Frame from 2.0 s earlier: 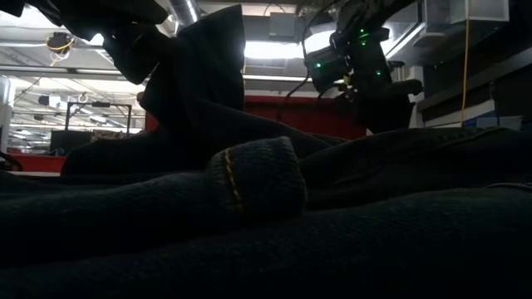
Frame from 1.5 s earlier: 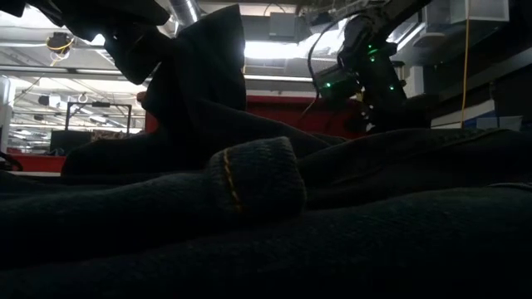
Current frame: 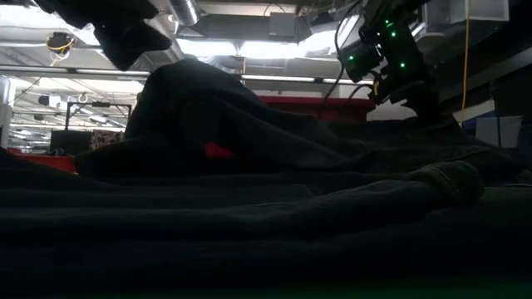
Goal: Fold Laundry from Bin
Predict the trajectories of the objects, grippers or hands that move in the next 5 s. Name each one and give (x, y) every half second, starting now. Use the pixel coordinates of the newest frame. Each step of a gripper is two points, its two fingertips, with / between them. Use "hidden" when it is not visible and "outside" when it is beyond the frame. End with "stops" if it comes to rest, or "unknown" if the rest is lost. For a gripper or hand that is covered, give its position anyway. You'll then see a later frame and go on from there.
dark blue jeans: (264, 204) (264, 205) (264, 205) (264, 205) (263, 204) (262, 204) (259, 203) (253, 200) (248, 198) stops
left gripper: (172, 42)/(125, 71) (146, 88)/(111, 106) (120, 133)/(96, 141) (100, 158)/(86, 157) (104, 100)/(93, 101) (108, 43)/(99, 45) (99, 8)/(92, 12) (71, 8)/(66, 12) (53, 8)/(48, 12) stops
right gripper: (432, 131)/(439, 130) (432, 131)/(439, 130) (432, 131)/(439, 130) (432, 131)/(439, 130) (432, 131)/(439, 130) (432, 131)/(439, 130) (431, 131)/(437, 129) (428, 129)/(434, 128) (405, 116)/(410, 115) (351, 110)/(356, 110) (351, 150)/(357, 150)

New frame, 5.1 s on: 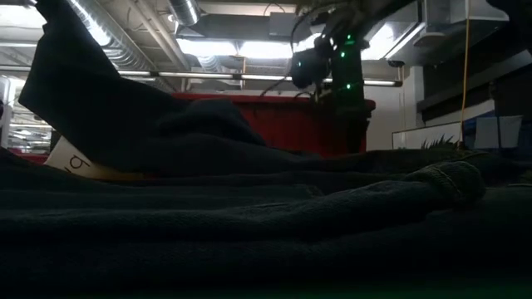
left gripper: (52, 8)/(47, 12) (52, 8)/(47, 12) (52, 8)/(47, 12) (52, 8)/(47, 12) (52, 8)/(47, 12) (52, 8)/(47, 12) (52, 8)/(47, 12) (52, 8)/(47, 11) (50, 7)/(45, 10) outside (94, 15)/(88, 19)
right gripper: (351, 159)/(357, 159) (352, 168)/(359, 168) (352, 168)/(359, 168) (349, 168)/(356, 168) (345, 172)/(353, 172) (345, 171)/(353, 171) (349, 172)/(357, 172) (357, 157)/(364, 157) (339, 124)/(344, 124) (321, 108)/(326, 108) outside

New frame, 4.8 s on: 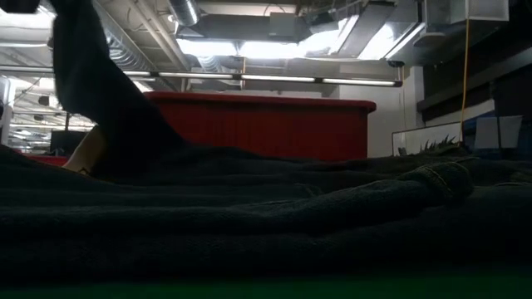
dark blue jeans: (252, 199) (257, 203) (260, 206) (261, 206) (262, 206) (263, 206) (264, 206) (264, 206) (264, 206) (262, 203) (255, 197)
left gripper: (76, 5)/(71, 9) (121, 29)/(115, 33) (183, 47)/(178, 51) (188, 38)/(170, 52) (194, 29)/(162, 52) (193, 26)/(153, 52) (165, 69)/(154, 81) (162, 99)/(157, 106) (163, 106)/(158, 111) (163, 108)/(158, 112) outside
right gripper: outside outside (175, 8)/(185, 14) (193, 23)/(201, 28) (211, 37)/(218, 43) (227, 46)/(233, 52) (234, 41)/(239, 48) (236, 41)/(241, 48) (235, 42)/(240, 48) (234, 42)/(239, 48) outside

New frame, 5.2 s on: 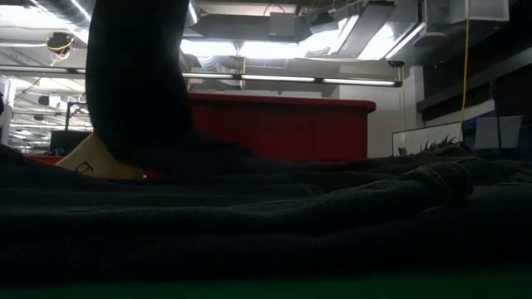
dark blue jeans: (252, 194) (253, 196) (254, 198) (255, 200) (258, 204) (262, 208) (264, 211) stops
left gripper: outside outside outside outside (133, 20)/(126, 22) (172, 50)/(164, 51) (210, 72)/(203, 74) (230, 71)/(223, 73) (251, 71)/(244, 72) (261, 54)/(254, 54) (221, 60)/(215, 61)
right gripper: outside outside (152, 2)/(155, 8) (161, 16)/(163, 22) (174, 37)/(175, 44) (197, 58)/(199, 64) (231, 78)/(236, 83) (257, 96)/(262, 99) (282, 113)/(288, 116) (309, 124)/(315, 125) (317, 112)/(322, 111)

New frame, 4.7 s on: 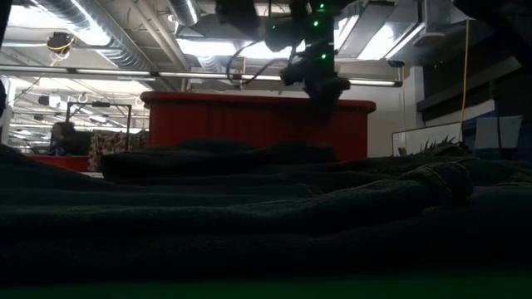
left gripper: (258, 37)/(252, 37) (195, 76)/(191, 76) (131, 139)/(127, 140) (121, 160)/(114, 160) (119, 170)/(111, 170) (125, 166)/(118, 166) (118, 171)/(110, 171) (107, 165)/(98, 165) (87, 129)/(79, 129) (89, 135)/(81, 136) (62, 125)/(55, 127)
right gripper: (321, 125)/(327, 124) (315, 103)/(319, 102) (309, 107)/(320, 108) (330, 117)/(340, 118) (344, 124)/(353, 126) (347, 127)/(355, 129) (342, 126)/(352, 128) (339, 126)/(349, 127) (342, 135)/(352, 136) (354, 170)/(366, 172) (360, 179)/(372, 181)

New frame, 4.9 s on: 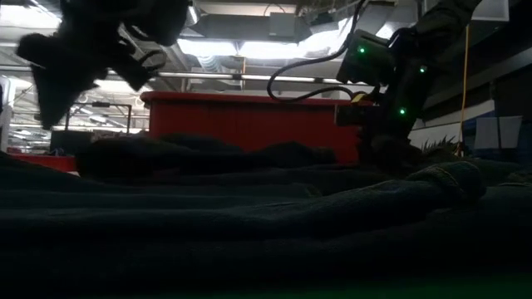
left gripper: (52, 128)/(45, 130) (103, 115)/(98, 116) (142, 117)/(135, 117) (145, 134)/(139, 133) (131, 150)/(124, 150) (131, 157)/(123, 157) (134, 160)/(126, 160) (137, 160)/(128, 160) (140, 160)/(132, 160) (147, 161)/(138, 161) (151, 162)/(143, 162)
right gripper: (362, 181)/(375, 183) (351, 172)/(361, 174) (335, 160)/(341, 161) (312, 142)/(319, 145) (306, 113)/(316, 116) (298, 135)/(308, 138) (298, 158)/(308, 161) (313, 161)/(322, 164) (326, 164)/(336, 167) (340, 171)/(353, 174) (357, 183)/(372, 184)

